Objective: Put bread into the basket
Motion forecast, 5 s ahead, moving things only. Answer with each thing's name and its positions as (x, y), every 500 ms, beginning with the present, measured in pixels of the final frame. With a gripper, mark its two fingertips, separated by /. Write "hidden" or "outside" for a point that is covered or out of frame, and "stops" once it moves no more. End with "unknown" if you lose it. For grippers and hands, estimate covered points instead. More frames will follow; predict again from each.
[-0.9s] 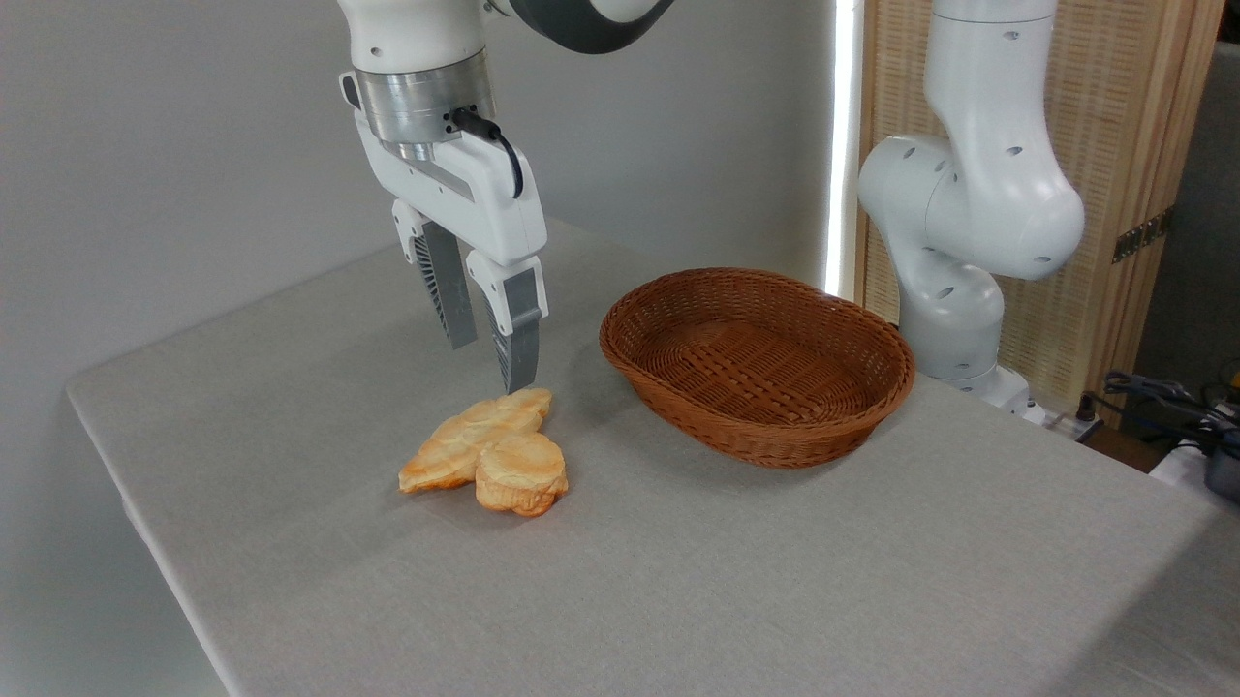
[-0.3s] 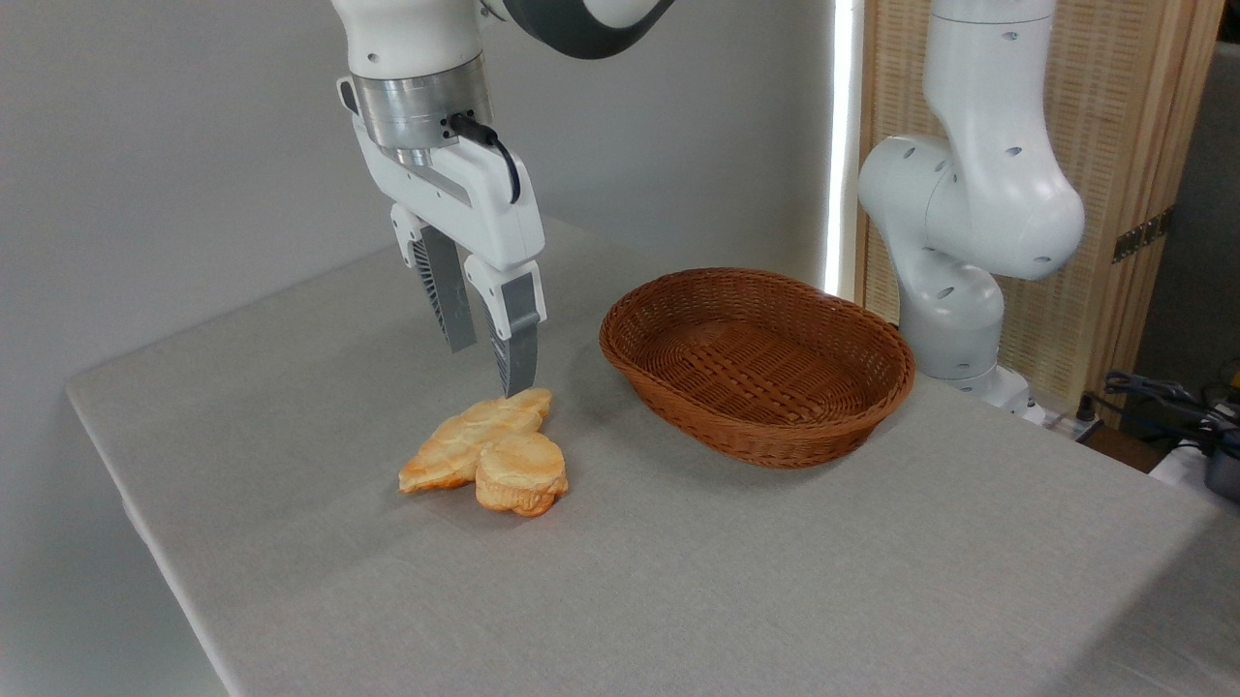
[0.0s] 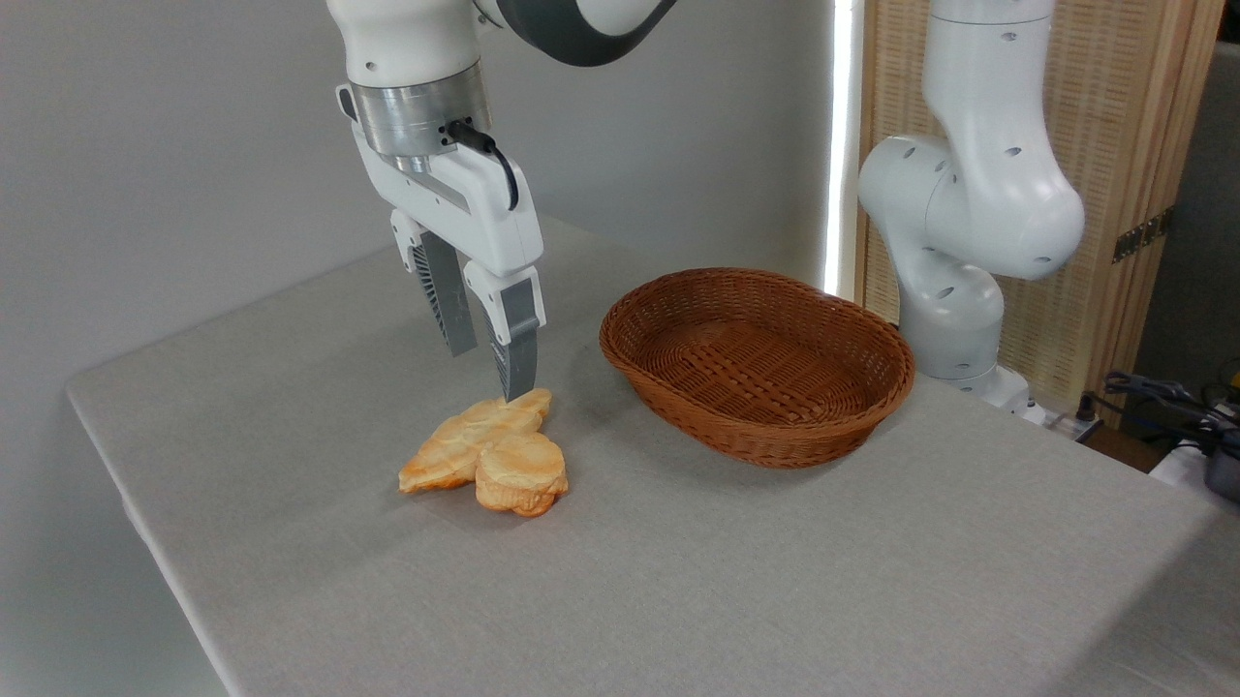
round golden bread roll: (521, 474) (521, 474) (521, 474) (521, 474) (520, 474) (515, 462) (544, 399) (622, 336) (686, 345) (704, 362) (699, 372)
robot gripper: (461, 352)/(517, 397) (479, 383)/(529, 432) (484, 434)/(529, 482) (490, 447)/(534, 495) (496, 457)/(534, 500) (495, 446)/(524, 481) (522, 381)/(555, 415) (599, 323)/(637, 352) (664, 337)/(702, 362) (683, 342)/(732, 372) (605, 327)/(662, 366)

